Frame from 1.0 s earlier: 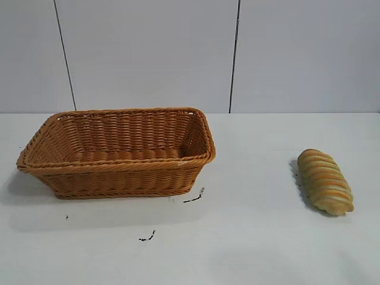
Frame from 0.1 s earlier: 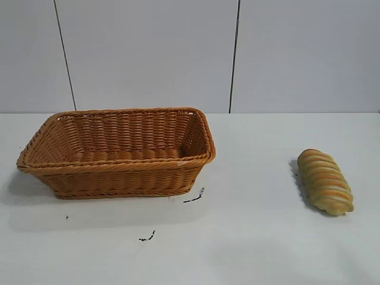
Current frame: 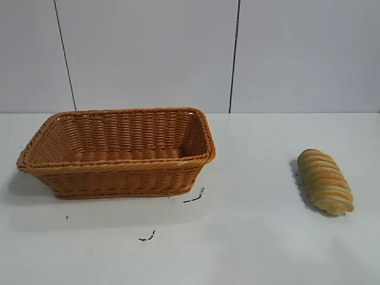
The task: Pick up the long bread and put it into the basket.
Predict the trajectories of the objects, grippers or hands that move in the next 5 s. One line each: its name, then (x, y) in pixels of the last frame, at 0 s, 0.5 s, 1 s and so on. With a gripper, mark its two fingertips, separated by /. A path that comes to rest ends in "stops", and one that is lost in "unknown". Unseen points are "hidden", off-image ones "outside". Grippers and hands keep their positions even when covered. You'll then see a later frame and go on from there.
long ridged bread loaf: (325, 181) (325, 181) (325, 181) (325, 181) (325, 181) (326, 181) (336, 151) (322, 94) (275, 52) (180, 51) (127, 58)
black robot gripper: outside outside (347, 129)/(379, 130) (319, 156)/(365, 157) (297, 178)/(353, 179) (305, 182)/(346, 182) (328, 151)/(344, 149) (314, 96)/(329, 93) (267, 54)/(282, 51) (174, 55)/(186, 50) (135, 70)/(142, 63)

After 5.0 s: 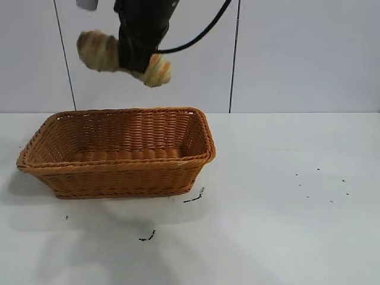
long ridged bread loaf: (123, 59) (113, 107) (102, 155) (98, 163) stops
black robot gripper: (133, 71)/(139, 64) (121, 102)/(135, 94) (109, 133)/(130, 123) (98, 85)/(143, 73) (187, 63)/(234, 61) (247, 64)/(296, 66) (296, 67)/(347, 71) (340, 63)/(379, 67) outside outside outside

